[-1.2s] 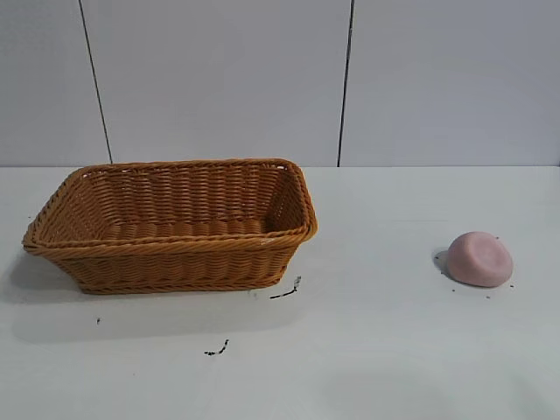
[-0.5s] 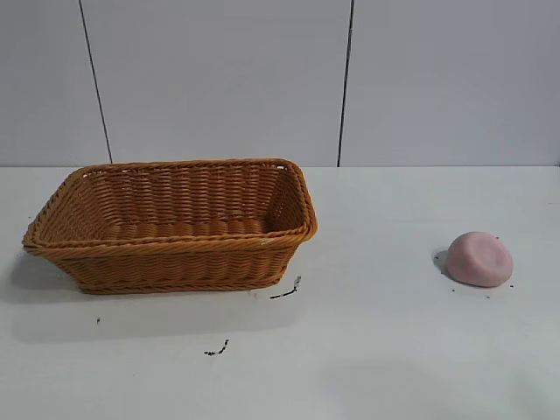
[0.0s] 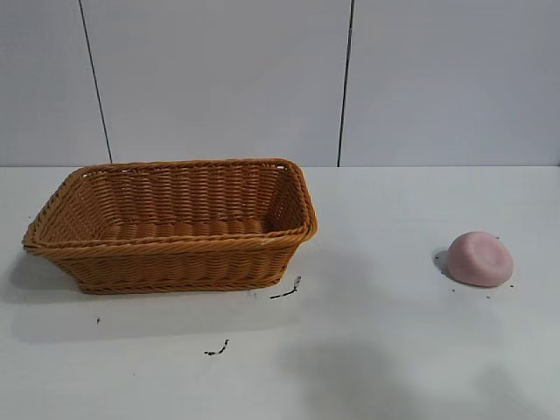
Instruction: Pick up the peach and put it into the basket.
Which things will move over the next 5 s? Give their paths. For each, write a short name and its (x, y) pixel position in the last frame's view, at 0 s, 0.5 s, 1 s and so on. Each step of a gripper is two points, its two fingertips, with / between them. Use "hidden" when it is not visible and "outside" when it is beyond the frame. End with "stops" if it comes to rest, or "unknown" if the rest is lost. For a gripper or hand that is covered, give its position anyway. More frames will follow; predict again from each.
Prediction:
pink peach: (479, 259) (479, 259) (479, 259) (479, 259) (479, 259) (484, 233) (445, 130) (316, 73) (224, 174) (200, 216) (193, 228)
black robot gripper: outside outside (468, 192)/(557, 192) (455, 222)/(539, 223) (441, 251)/(520, 254) (470, 237)/(506, 221) (433, 135)/(471, 114) (304, 79)/(342, 55) (215, 181)/(246, 161) (178, 177)/(234, 161) (216, 130)/(291, 121)

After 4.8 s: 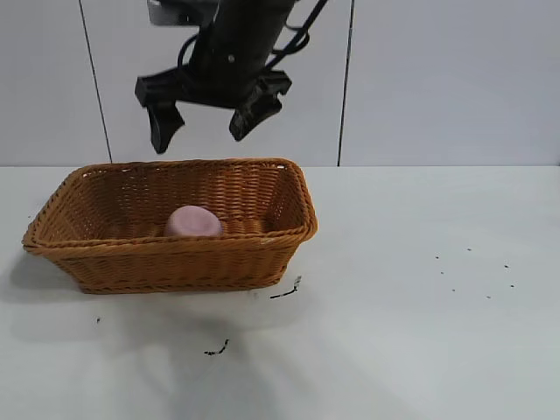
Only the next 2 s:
black robot gripper: (159, 153)/(237, 140) (301, 94)/(372, 92) (431, 98)/(507, 102) (456, 65)/(539, 67) outside

